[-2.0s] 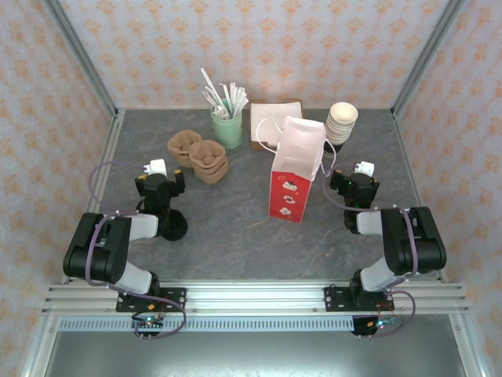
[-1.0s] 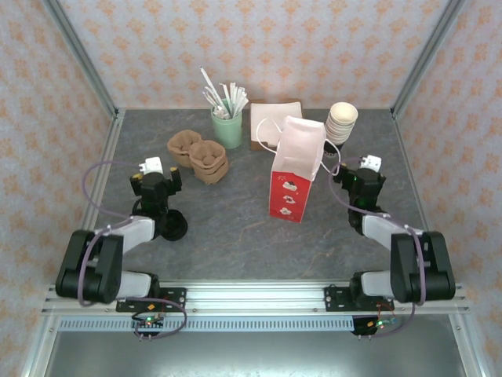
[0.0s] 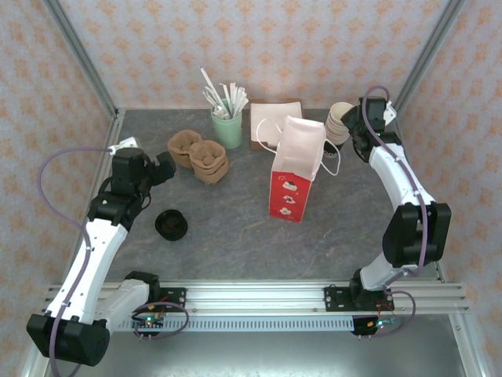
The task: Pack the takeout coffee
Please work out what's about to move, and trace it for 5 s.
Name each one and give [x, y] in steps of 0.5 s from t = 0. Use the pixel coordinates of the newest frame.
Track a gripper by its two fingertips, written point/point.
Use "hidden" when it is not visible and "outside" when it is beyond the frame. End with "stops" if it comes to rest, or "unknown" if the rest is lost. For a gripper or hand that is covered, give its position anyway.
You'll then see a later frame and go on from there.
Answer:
robot's left gripper: [135, 170]/[165, 158] [136, 171]/[165, 159] [134, 172]/[164, 160] [133, 173]/[164, 162] [131, 174]/[162, 163] [128, 174]/[159, 163] [128, 174]/[159, 163] [127, 175]/[158, 163] stops
robot's right gripper: [352, 117]/[365, 132] [352, 113]/[366, 127] [347, 116]/[360, 127] [348, 114]/[358, 122] [349, 111]/[357, 117] [348, 112]/[357, 118] [347, 110]/[358, 117] [349, 112]/[359, 119] [349, 114]/[359, 120] [350, 118]/[356, 121] [352, 119]/[352, 119]

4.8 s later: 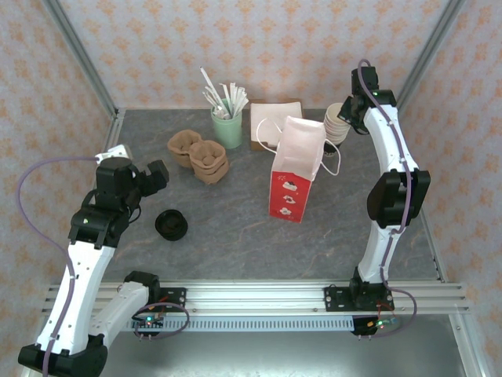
green paper cup: [338, 120] [341, 114] [344, 109] [354, 106] [341, 115] [296, 134] [262, 163] [228, 193] [219, 206] [225, 207] [228, 207]
robot's left gripper: [126, 178]/[157, 166] [125, 178]/[157, 166] [124, 177]/[156, 164] [123, 172]/[155, 160] [120, 170]/[153, 159] [118, 179]/[151, 168] [127, 200]/[158, 188] [136, 216]/[164, 202] [139, 226]/[162, 210] [145, 234]/[163, 220] [151, 233]/[164, 223]
robot's right gripper: [352, 119]/[353, 120] [352, 118]/[352, 118] [359, 105]/[360, 105] [370, 107]/[370, 107] [378, 116]/[378, 116] [300, 144]/[300, 144] [241, 189]/[241, 189] [232, 198]/[232, 199] [235, 199]/[235, 199] [237, 201]/[241, 201] [238, 195]/[247, 196]

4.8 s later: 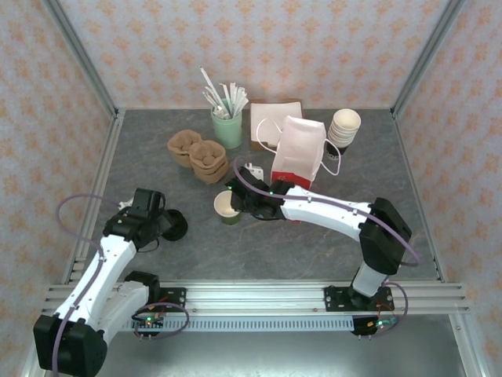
black cup lid: [171, 225] [171, 222] [171, 220] [171, 218] [175, 193] [184, 188] [195, 187] [202, 187] [207, 185] [214, 182] [225, 175]
robot's left gripper: [148, 233]/[164, 221] [154, 233]/[163, 225] [158, 229]/[162, 226] [159, 226]/[161, 224] [162, 199]/[164, 198] [176, 193]/[178, 192] [184, 191]/[187, 190] [188, 190]/[191, 190] [189, 190]/[192, 190] [182, 178]/[199, 180] [217, 188]/[231, 203]
robot's right gripper: [237, 199]/[245, 199] [238, 186]/[248, 188] [241, 182]/[251, 184] [242, 178]/[251, 180] [225, 175]/[235, 177] [208, 175]/[219, 177] [208, 179]/[219, 181] [208, 180]/[217, 181] [213, 181]/[216, 182] [225, 177]/[227, 177] [239, 171]/[240, 172]

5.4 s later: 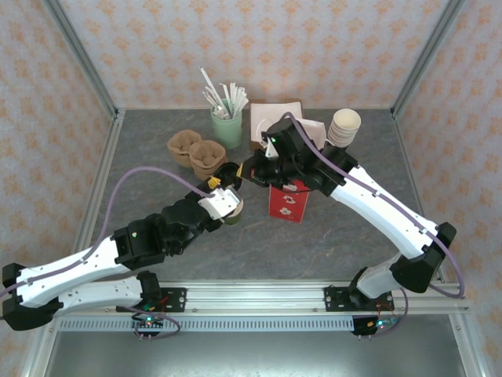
black cup lid: [227, 177] [228, 178] [227, 175] [224, 181] [221, 188] [222, 199] [225, 202] stops
robot's left gripper: [219, 181]/[231, 195] [227, 181]/[235, 191] [231, 184]/[233, 187] [214, 178]/[215, 179] [220, 190]/[221, 190] [219, 198]/[220, 198] [220, 198]/[221, 198] [222, 196]/[222, 196] [224, 195]/[224, 194] [223, 197]/[223, 197] [220, 199]/[223, 197]
robot's right gripper: [241, 174]/[242, 175] [243, 176]/[243, 176] [241, 172]/[244, 174] [250, 171]/[259, 176] [244, 190]/[253, 194] [243, 192]/[251, 196] [248, 188]/[257, 192] [277, 189]/[288, 193] [273, 188]/[283, 192] [240, 194]/[249, 199] [235, 196]/[245, 201]

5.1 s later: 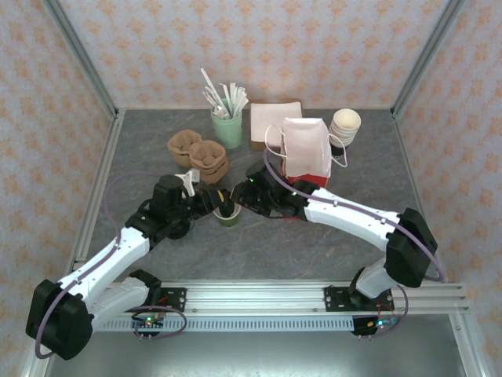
robot's left gripper: [220, 199]/[223, 197] [217, 201]/[223, 198] [212, 204]/[221, 199] [209, 205]/[219, 200] [209, 205]/[220, 200] [211, 207]/[221, 202] [217, 206]/[226, 202] [218, 204]/[229, 200] [216, 203]/[229, 199] [217, 199]/[229, 196] [219, 197]/[228, 194]

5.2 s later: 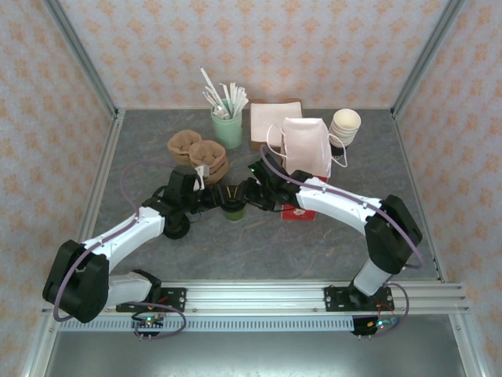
robot's left gripper: [220, 197]/[228, 194] [221, 196]/[229, 193] [219, 198]/[228, 194] [214, 200]/[227, 196] [211, 195]/[225, 191] [193, 172]/[210, 165] [193, 164]/[206, 155] [190, 166]/[202, 156] [195, 168]/[203, 161] [198, 166]/[202, 162] [199, 163]/[201, 162]
robot's right gripper: [239, 197]/[250, 201] [238, 195]/[249, 200] [238, 194]/[247, 199] [236, 194]/[246, 198] [235, 190]/[247, 195] [228, 175]/[240, 178] [233, 161]/[245, 164] [246, 154]/[258, 158] [248, 155]/[260, 159] [253, 156]/[264, 160] [255, 156]/[266, 160]

